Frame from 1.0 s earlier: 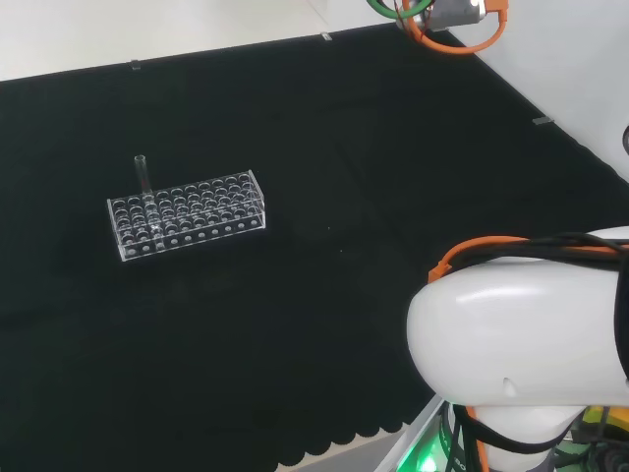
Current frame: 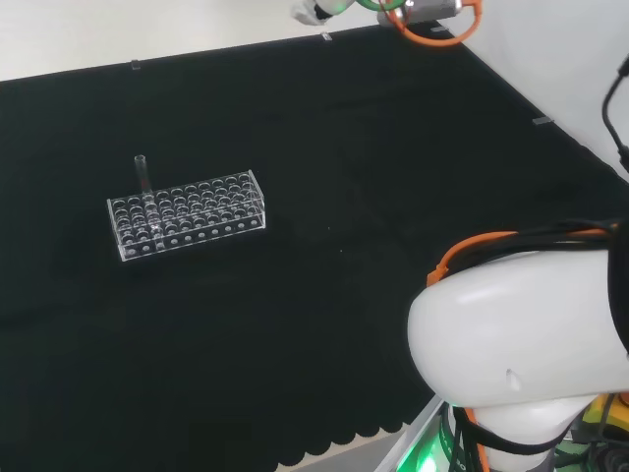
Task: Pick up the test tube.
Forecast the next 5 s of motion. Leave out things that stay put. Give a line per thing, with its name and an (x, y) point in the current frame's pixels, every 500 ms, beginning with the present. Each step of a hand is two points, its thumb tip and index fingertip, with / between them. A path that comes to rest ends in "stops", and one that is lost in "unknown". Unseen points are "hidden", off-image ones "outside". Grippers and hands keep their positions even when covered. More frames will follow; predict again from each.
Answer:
white and black robot hand: (298, 14)/(279, 0) (266, 28)/(247, 0) (236, 47)/(219, 0) (211, 72)/(194, 19) (188, 99)/(168, 52) (165, 126)/(143, 84) (151, 153)/(129, 118) (150, 175)/(131, 147) (149, 183)/(135, 159) (143, 176)/(133, 157) (139, 171)/(131, 157)

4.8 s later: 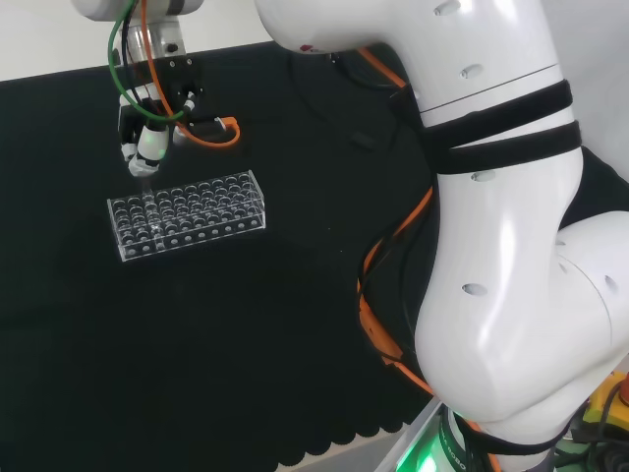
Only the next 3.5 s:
clear glass test tube: (150, 202) (150, 202) (150, 200) (148, 193) (146, 185) (145, 172) (143, 147) (140, 122)
white and black robot hand: (139, 169)/(131, 154) (140, 175)/(131, 161) (141, 178)/(131, 165) (140, 175)/(129, 161) (139, 169)/(128, 155) (140, 158)/(129, 144) (140, 137)/(127, 122) (139, 116)/(126, 101)

